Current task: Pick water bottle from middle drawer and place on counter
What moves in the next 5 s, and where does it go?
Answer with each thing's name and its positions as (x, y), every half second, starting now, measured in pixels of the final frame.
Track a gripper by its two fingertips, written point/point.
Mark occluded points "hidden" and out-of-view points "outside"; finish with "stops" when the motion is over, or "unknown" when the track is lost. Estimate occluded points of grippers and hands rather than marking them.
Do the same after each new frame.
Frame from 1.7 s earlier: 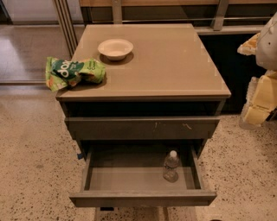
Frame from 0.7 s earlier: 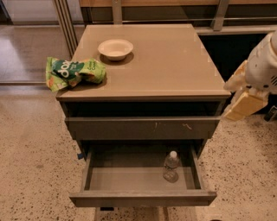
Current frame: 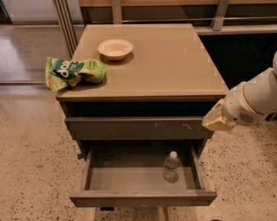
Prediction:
robot gripper with yellow fingers: (203, 125)/(204, 119) (200, 126)/(201, 121) (197, 141)/(198, 136) (194, 163)/(195, 158) (192, 171)/(193, 165) (191, 173)/(193, 166) (190, 179)/(193, 164) (188, 180)/(192, 163) (184, 179)/(187, 162) (180, 183)/(186, 157) (177, 185)/(184, 152)

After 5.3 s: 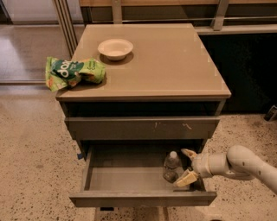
clear plastic water bottle: (171, 167) (171, 167) (170, 168) (169, 169) (169, 170) (169, 170) (169, 169) (173, 157) (175, 136) (178, 125) (180, 115)
robot gripper with yellow fingers: (174, 185)/(181, 150) (170, 184)/(176, 147) (165, 179)/(169, 150) (162, 174)/(165, 155) (162, 171)/(164, 156) (162, 171)/(164, 156) (163, 170)/(165, 155) (165, 158)/(168, 143) (167, 137)/(170, 122) (169, 126)/(173, 111) (171, 115)/(176, 100)

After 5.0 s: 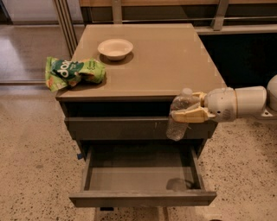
clear plastic water bottle: (180, 115) (182, 112) (185, 101) (190, 80) (191, 70) (188, 64) (183, 54) (182, 56) (181, 57) stops
robot gripper with yellow fingers: (171, 115)/(176, 100) (173, 111)/(177, 97) (177, 100)/(181, 86) (181, 77)/(185, 64) (181, 67)/(186, 54) (179, 60)/(183, 48) (174, 51)/(179, 41) (173, 52)/(177, 41) (172, 54)/(176, 43) (171, 56)/(175, 44) (171, 56)/(174, 44)

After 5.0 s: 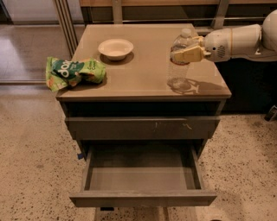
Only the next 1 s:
robot gripper with yellow fingers: (171, 56)/(174, 44) (172, 59)/(176, 42) (175, 68)/(181, 36)

